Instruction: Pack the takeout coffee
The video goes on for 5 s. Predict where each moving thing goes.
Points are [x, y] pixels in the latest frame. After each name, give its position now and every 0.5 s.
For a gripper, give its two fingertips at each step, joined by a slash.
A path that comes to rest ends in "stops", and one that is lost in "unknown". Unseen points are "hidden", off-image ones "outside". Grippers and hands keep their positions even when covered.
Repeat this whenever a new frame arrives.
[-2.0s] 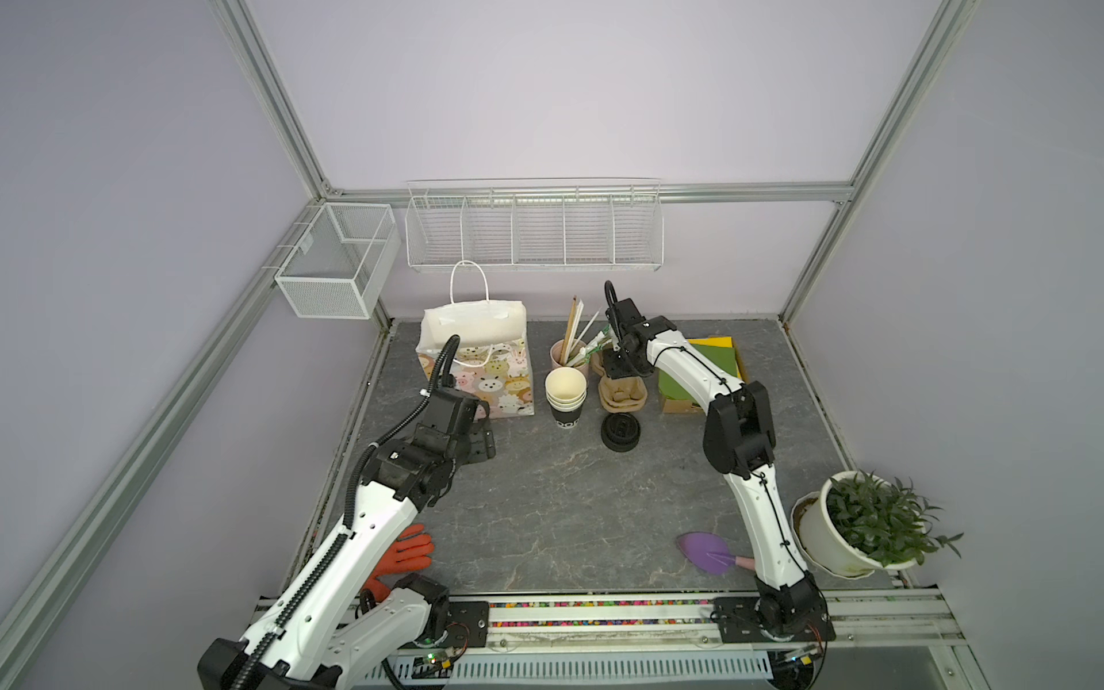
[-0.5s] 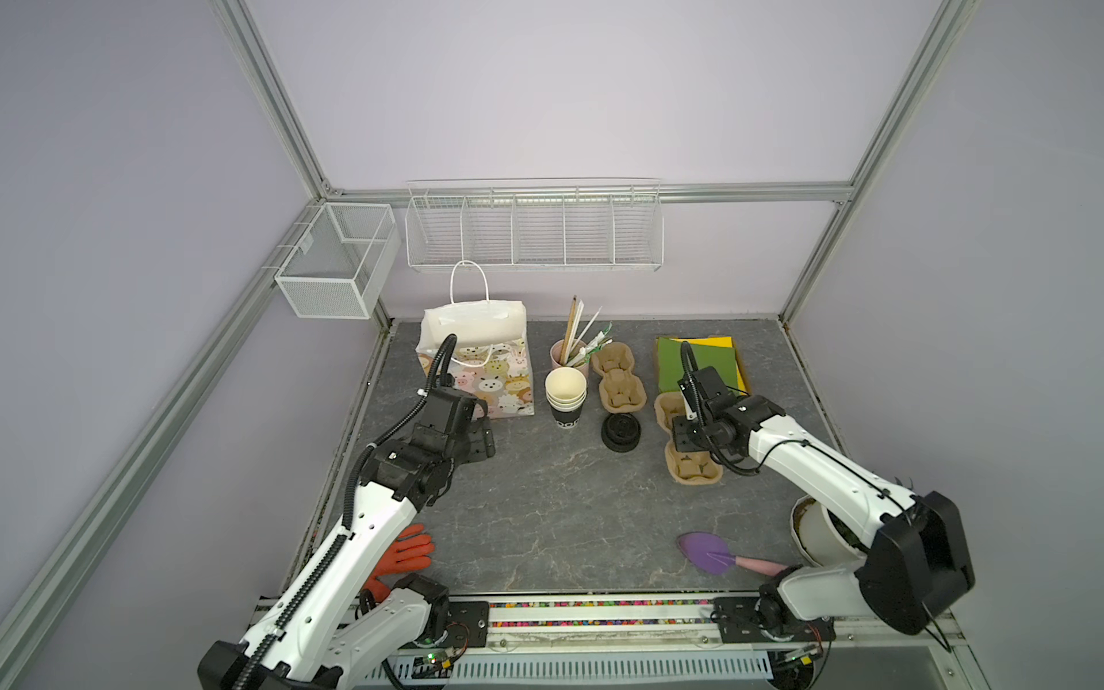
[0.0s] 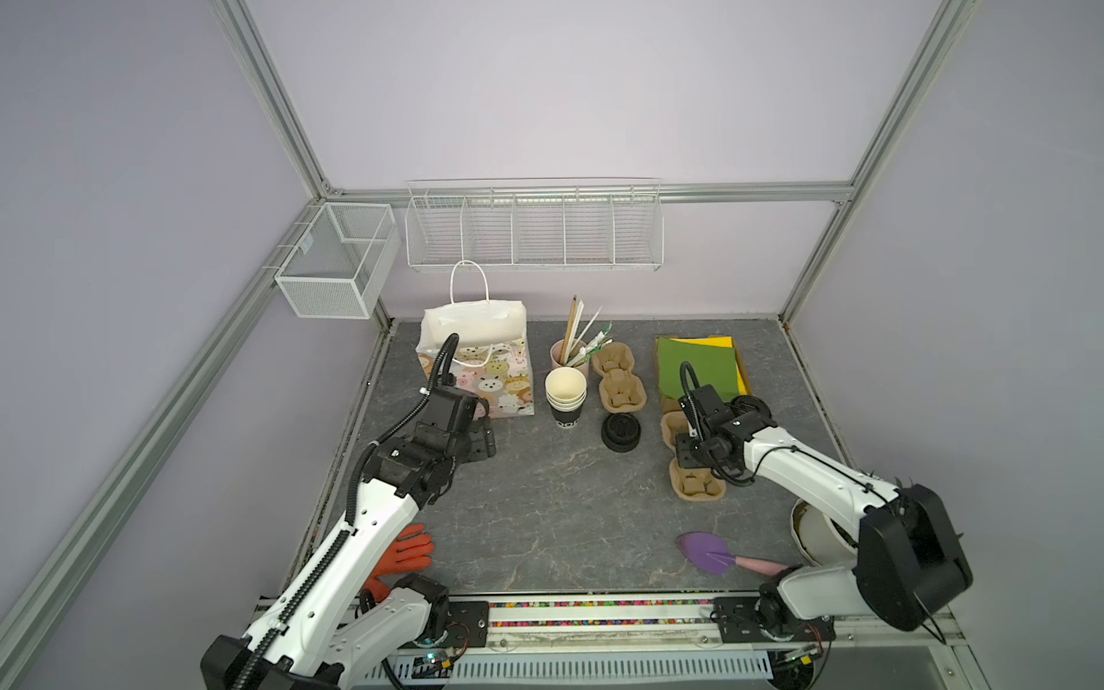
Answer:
patterned white paper bag: [478, 362] [478, 362] [478, 362] [478, 362] [478, 362] [478, 362] [476, 362] [456, 372] [479, 389] [540, 406] [572, 440]
robot's left gripper: [447, 437]/[487, 431] [446, 437]/[487, 430] [403, 390]/[447, 372] [386, 343]/[425, 321] [400, 328]/[431, 314] [411, 336]/[428, 329] [415, 336]/[419, 334] [403, 334]/[405, 333] [422, 341]/[424, 340] [501, 365]/[503, 365] [570, 412]/[571, 413]
robot's right gripper: [683, 454]/[697, 453] [682, 447]/[712, 447] [663, 423]/[703, 422] [643, 417]/[685, 408] [653, 419]/[695, 407] [655, 423]/[697, 410] [653, 425]/[695, 412] [645, 423]/[685, 408] [640, 413]/[679, 396] [666, 405]/[709, 387] [698, 407]/[746, 393]

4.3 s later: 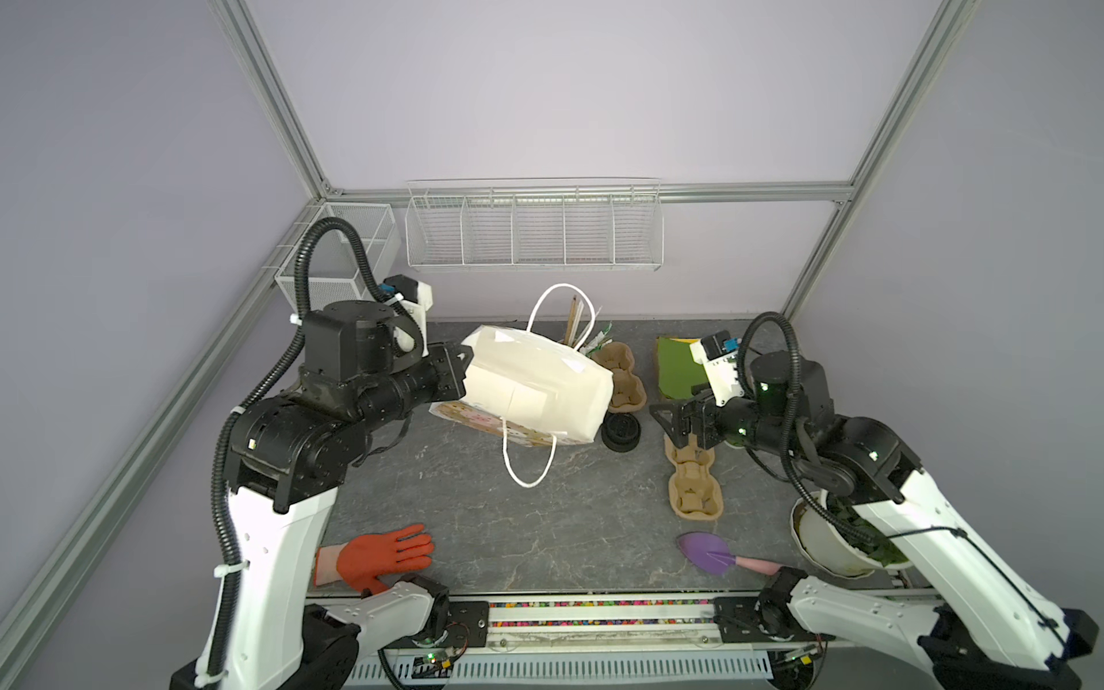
patterned white paper bag: [524, 390] [557, 424] [590, 458] [614, 484] [608, 480] stops
robot's left gripper: [470, 353]/[472, 353] [535, 389]/[537, 390] [589, 424]/[591, 424] [610, 416]/[611, 417] [592, 383]/[607, 388] [524, 349]/[566, 360] [451, 395]/[501, 398] [433, 393]/[485, 391] stops
robot's right gripper: [650, 409]/[690, 391] [688, 406]/[734, 390] [708, 409]/[758, 396] [708, 411]/[758, 400] [706, 418]/[756, 409] [698, 451]/[747, 449] [688, 465]/[724, 465] [685, 463]/[713, 465] [683, 466]/[706, 467] stops

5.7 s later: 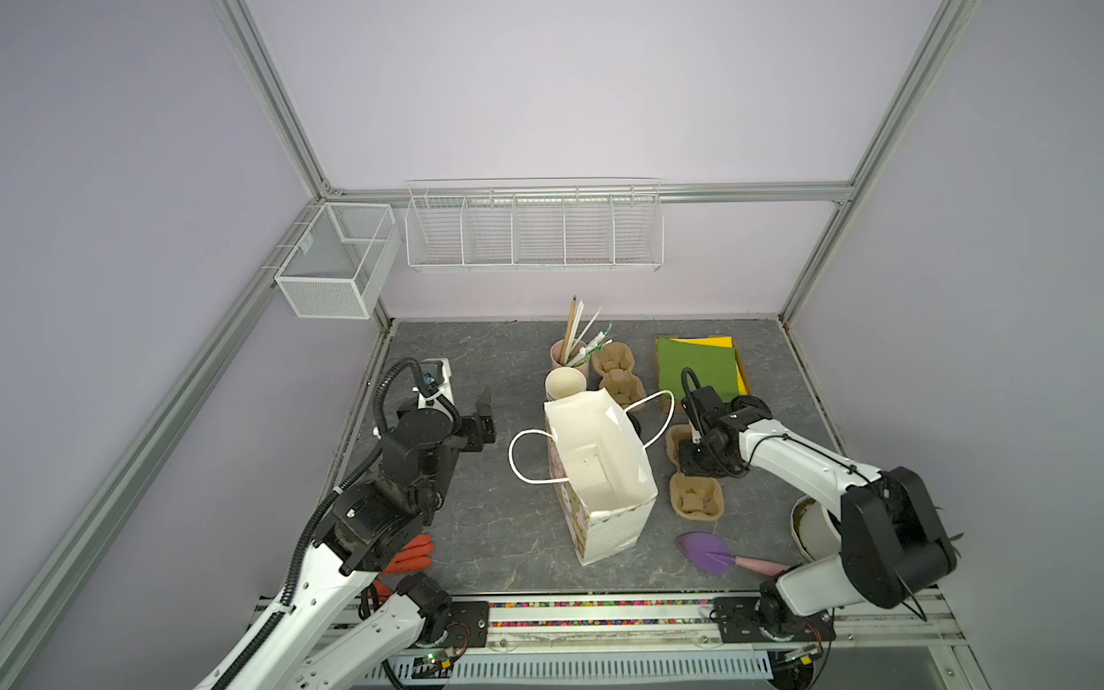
brown cardboard cup carrier: [693, 473] [695, 473] [700, 471] [719, 442] [737, 413] [693, 393] [616, 401] [599, 424] [602, 438] [602, 450] [602, 459]
robot's right gripper: [685, 468]/[700, 469] [686, 470]/[700, 471] [693, 467]/[703, 467] [710, 438]/[722, 438] [727, 412]/[740, 411] [688, 381]/[700, 378] [605, 404]/[617, 397] [590, 424]/[602, 418] [593, 438]/[605, 432] [591, 448]/[603, 442] [591, 461]/[603, 455]

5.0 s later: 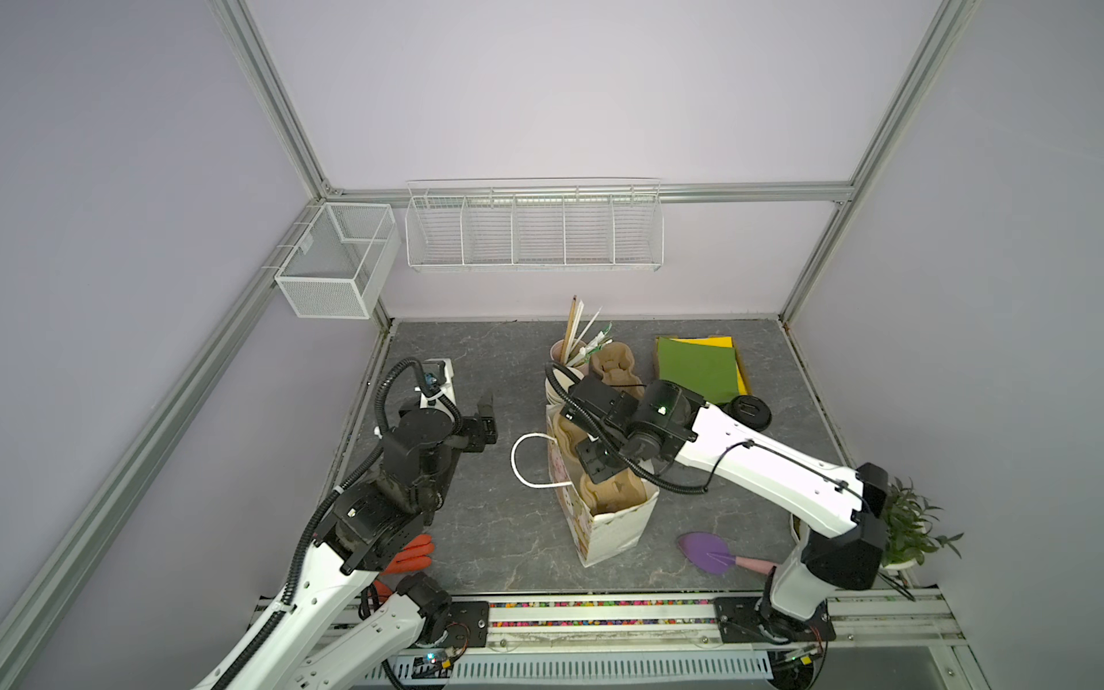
brown cardboard cup carrier: [602, 459] [605, 467] [604, 475] [604, 482] [603, 483] [603, 482] [609, 488] [608, 479] [601, 474] stops
robot's right gripper: [591, 461]/[603, 455] [595, 467]/[606, 461] [593, 477]/[604, 470] [599, 493]/[609, 485] [595, 497]/[614, 484] [577, 486]/[617, 460] [574, 477]/[615, 453] [570, 460]/[610, 439] [564, 448]/[603, 427] [561, 438]/[598, 416] [560, 428]/[597, 406]

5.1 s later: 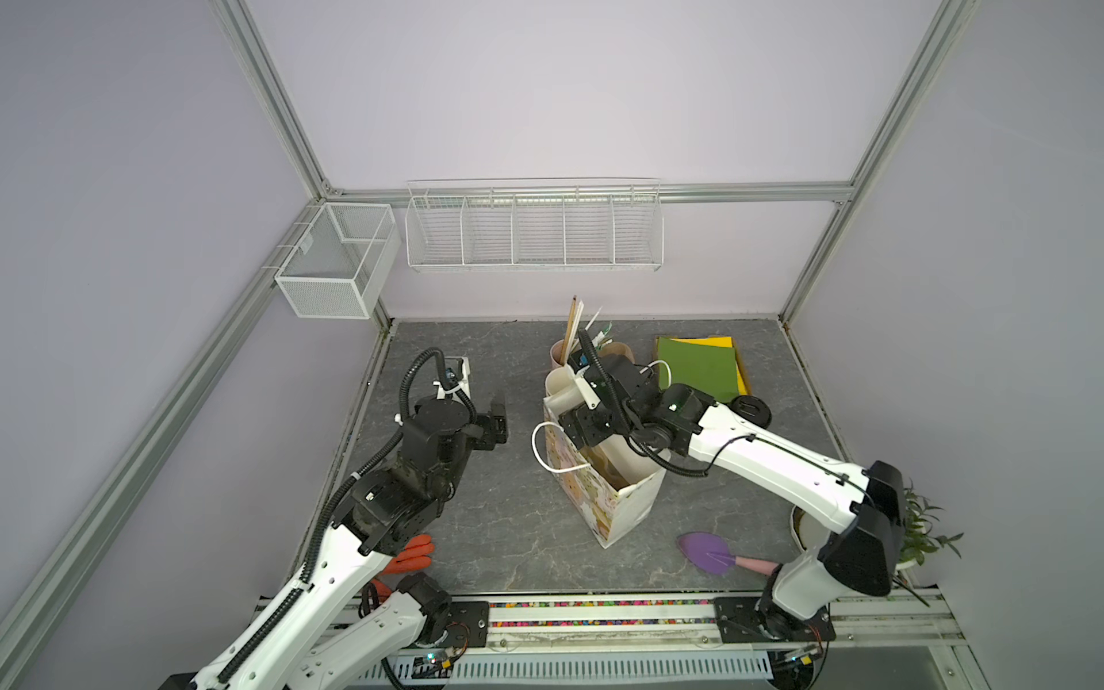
patterned white paper bag: [607, 461] [607, 461] [607, 461] [607, 461] [607, 461] [616, 450] [623, 437] stops
brown cardboard cup carrier: [599, 469] [599, 469] [599, 469] [599, 469] [599, 469] [605, 458] [611, 445] stops
robot's left gripper: [451, 393]/[501, 394] [454, 393]/[504, 395] [473, 400]/[520, 399] [525, 426]/[554, 423] [557, 431]/[565, 430] [570, 416]/[572, 416] [576, 401]/[578, 401] [563, 402]/[579, 404] [513, 375]/[557, 385] [459, 390]/[513, 390] [456, 390]/[510, 390]
robot's right gripper: [560, 424]/[596, 402] [565, 396]/[601, 373] [628, 379]/[669, 356] [661, 390]/[703, 376] [648, 384]/[669, 379] [662, 366]/[664, 366] [672, 368]/[674, 368] [665, 370]/[688, 367] [684, 354]/[729, 349] [751, 372]/[797, 387] [744, 393]/[786, 411]

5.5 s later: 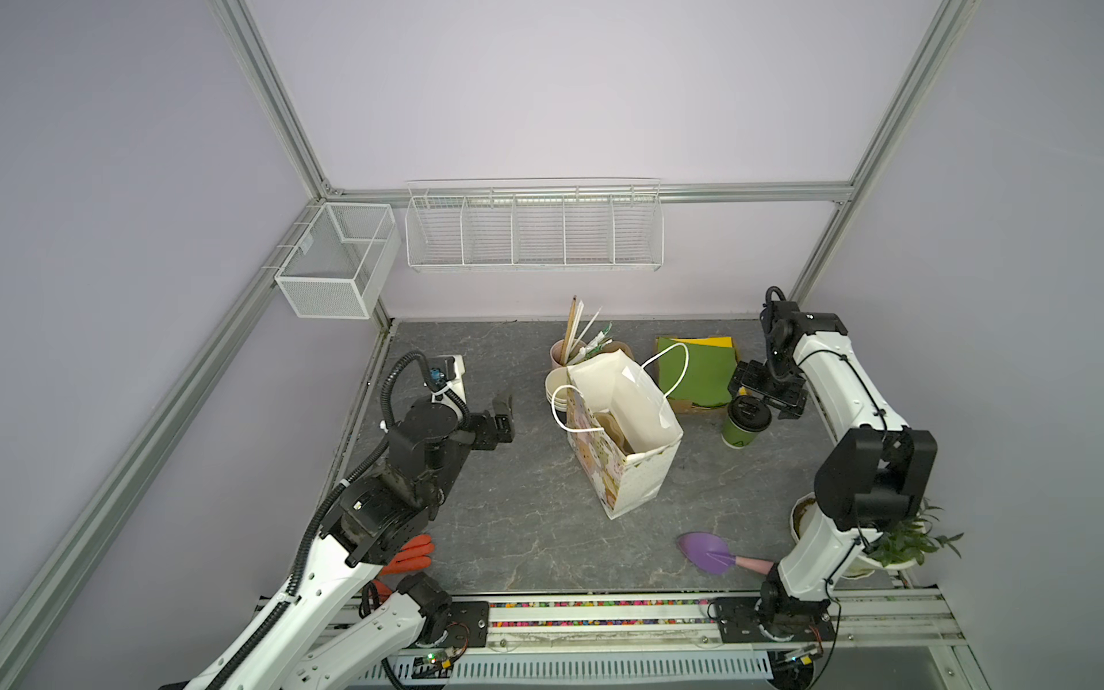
green coffee cup with black lid: [745, 421] [745, 421] [745, 421] [745, 420] [741, 429] [716, 458] [716, 477] stops
robot's right gripper: [736, 398]/[779, 416] [733, 403]/[769, 419] [731, 404]/[766, 420] [732, 406]/[765, 421] [732, 411]/[766, 426] [702, 449]/[739, 457] [704, 466]/[741, 470] [703, 468]/[745, 472] [701, 471]/[745, 477] [708, 470]/[754, 472] [700, 466]/[747, 469]

